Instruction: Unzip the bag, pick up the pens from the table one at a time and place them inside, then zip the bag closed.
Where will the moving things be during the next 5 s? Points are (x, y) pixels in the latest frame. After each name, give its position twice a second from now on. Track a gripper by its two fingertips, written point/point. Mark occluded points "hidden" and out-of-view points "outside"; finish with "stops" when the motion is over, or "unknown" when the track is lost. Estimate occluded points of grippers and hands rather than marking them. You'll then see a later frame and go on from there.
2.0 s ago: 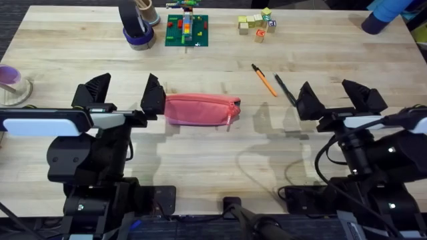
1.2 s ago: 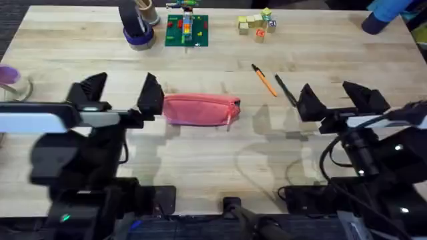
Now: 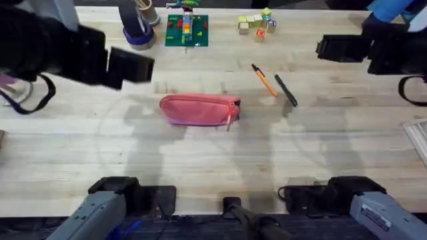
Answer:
robot's left gripper: (95, 52)/(142, 65) (101, 50)/(144, 74) (102, 56)/(133, 95) (117, 54)/(134, 98) (144, 64)/(151, 102) (149, 68)/(155, 104) (149, 72)/(153, 105) (164, 85)/(165, 110) (176, 86)/(174, 109) (176, 98)/(176, 98) (176, 98)/(176, 98)
robot's right gripper: (321, 46)/(360, 48) (322, 44)/(361, 45) (322, 43)/(361, 45) (322, 43)/(361, 45) (322, 43)/(361, 45) (322, 43)/(361, 45) (322, 43)/(361, 45) (322, 43)/(361, 45) (322, 43)/(361, 45) (322, 43)/(361, 45) (302, 49)/(328, 61)

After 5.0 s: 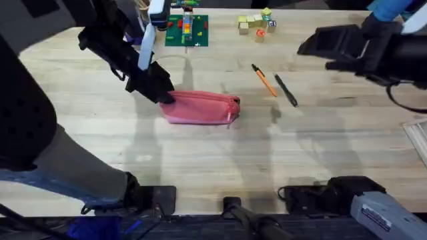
robot's right gripper: (302, 49)/(328, 61) (274, 67)/(305, 76) (230, 83)/(264, 92) (222, 90)/(255, 99) (218, 91)/(250, 101) (213, 102)/(243, 111) (216, 100)/(236, 107) (228, 104)/(229, 105) (229, 106)/(229, 106) (237, 94)/(237, 94) (240, 91)/(240, 91)

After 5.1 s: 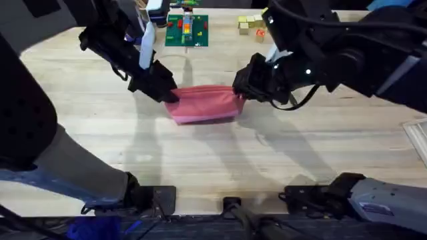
pink zippered pencil bag: (204, 103) (204, 102) (203, 100) (203, 98) (196, 100) (189, 102) (183, 103) (185, 102) (188, 102) (190, 102) (192, 103)
robot's left gripper: (179, 97)/(179, 97) (178, 97)/(178, 98) (178, 98)/(178, 98) (177, 98)/(177, 98) (171, 100)/(171, 100) (169, 101)/(169, 101) (163, 103)/(163, 103) (163, 102)/(163, 102) (171, 100)/(171, 100) stops
robot's right gripper: (240, 91)/(240, 91) (238, 92)/(238, 92) (236, 89)/(236, 89) (232, 80)/(232, 80) (219, 97)/(219, 97) (206, 89)/(206, 89) (189, 101)/(189, 101) (191, 95)/(191, 95) (198, 108)/(212, 66) (206, 82)/(239, 61) (211, 58)/(245, 56)

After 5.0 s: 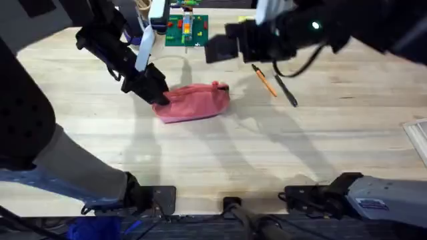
robot's right gripper: (211, 58)/(245, 56) (202, 57)/(234, 56) (202, 58)/(234, 57) (205, 64)/(237, 63) (198, 75)/(227, 75) (200, 80)/(220, 80) (204, 82)/(211, 82) (207, 82)/(207, 82) (206, 74)/(206, 74) (205, 74)/(207, 74) (200, 72)/(226, 55)

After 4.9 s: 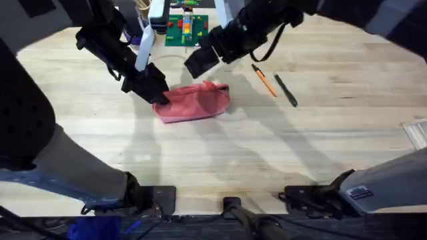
robot's right gripper: (195, 72)/(221, 58) (203, 81)/(228, 60) (199, 79)/(223, 57) (197, 88)/(219, 68) (197, 93)/(218, 75) (199, 92)/(216, 77) (203, 90)/(213, 81) (209, 88)/(209, 88) (208, 87)/(208, 87) (199, 84)/(199, 84) (195, 83)/(195, 83)

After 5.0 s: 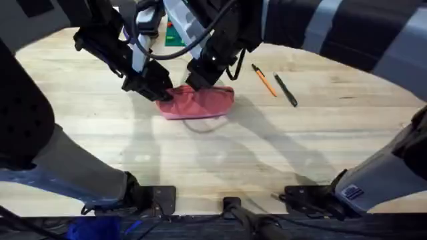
pink zippered pencil bag: (195, 102) (201, 101) (206, 97) stops
robot's left gripper: (175, 96)/(175, 96) (180, 93)/(180, 93) (187, 93)/(187, 93) (187, 92)/(187, 93) (188, 92)/(188, 92) (196, 75)/(189, 103) (175, 65)/(170, 92) (149, 57)/(150, 82) stops
robot's right gripper: (195, 83)/(195, 83) (190, 80)/(191, 80) (186, 76)/(186, 76) (175, 79)/(175, 79) (177, 77)/(202, 61) (198, 42)/(229, 20) (202, 57)/(226, 28) (214, 48)/(214, 48) (216, 79)/(216, 79) (210, 86)/(210, 86) (208, 96)/(209, 84)

